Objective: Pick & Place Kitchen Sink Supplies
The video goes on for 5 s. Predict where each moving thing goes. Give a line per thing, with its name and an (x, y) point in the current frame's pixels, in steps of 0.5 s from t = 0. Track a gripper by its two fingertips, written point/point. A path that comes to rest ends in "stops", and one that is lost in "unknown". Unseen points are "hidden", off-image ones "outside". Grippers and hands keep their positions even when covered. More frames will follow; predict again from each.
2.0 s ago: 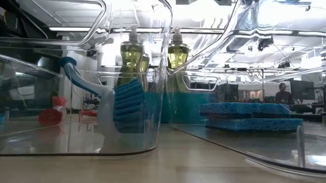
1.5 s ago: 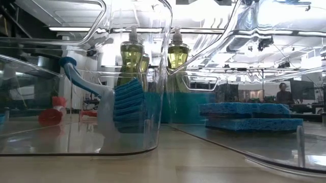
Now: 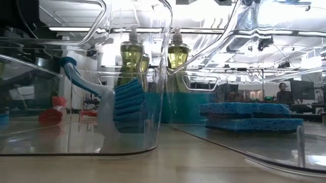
blue sponge: (2, 119) (2, 113) (2, 106) (4, 91) (22, 16) hidden hidden hidden hidden hidden hidden
robot's right gripper: outside/(221, 1) outside/(221, 1) outside/(221, 1) outside/(223, 2) outside outside outside outside outside outside outside

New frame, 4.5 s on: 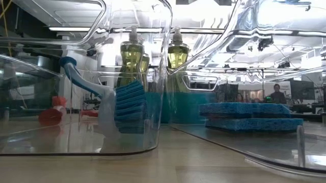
blue sponge: hidden hidden hidden hidden hidden (230, 3) (230, 28) (230, 52) (239, 60) (248, 72) (241, 84)
robot's right gripper: outside outside outside outside outside outside (242, 12)/(242, 12) (237, 29)/(237, 29) (254, 47)/(254, 47) (255, 53)/(255, 54) (250, 69)/(250, 70)

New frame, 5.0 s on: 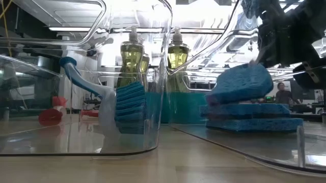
blue sponge: (241, 84) (242, 84) (242, 86) (243, 86) (243, 88) (243, 91) (243, 94) stops
robot's right gripper: (250, 69)/(250, 70) (251, 68)/(255, 73) (251, 64)/(262, 79) (262, 60)/(274, 80) (267, 56)/(279, 77) (258, 46)/(269, 64) (258, 38)/(266, 54) (240, 32)/(244, 45) (223, 17)/(225, 27) (211, 36)/(216, 40) (203, 72)/(209, 75)

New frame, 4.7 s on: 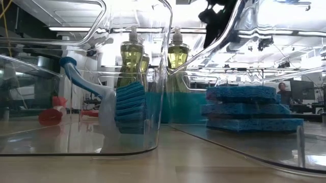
robot's right gripper: (205, 48)/(210, 52) (205, 85)/(211, 87) (198, 84)/(205, 89) (199, 98)/(210, 102) (195, 108)/(206, 111) (197, 113)/(207, 115) (199, 116)/(205, 117) (202, 117)/(206, 117) (204, 117)/(206, 117) (208, 106)/(211, 105) (209, 78)/(212, 78)

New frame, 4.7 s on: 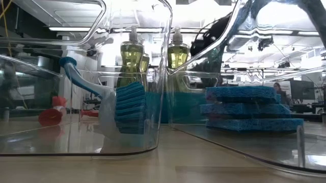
robot's left gripper: outside outside outside (127, 0)/outside outside outside outside outside outside outside outside
robot's right gripper: (207, 96)/(210, 96) (210, 66)/(213, 67) (207, 38)/(209, 39) (196, 6)/(198, 8) outside outside outside outside outside outside outside

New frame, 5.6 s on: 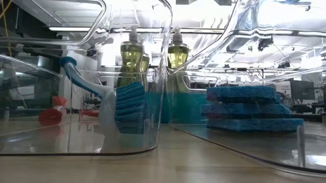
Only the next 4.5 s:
green dish brush: hidden hidden hidden hidden (80, 2) (83, 3) (81, 4) (85, 11) (84, 25) (58, 27)
robot's left gripper: outside outside outside outside outside outside outside (93, 2)/(89, 3) (91, 18)/(87, 19) (72, 10)/(66, 11)
robot's right gripper: outside outside outside outside/(220, 4) outside/(221, 6) outside/(221, 6) outside/(222, 6) outside/(222, 8) outside/(224, 9) outside/(224, 10)

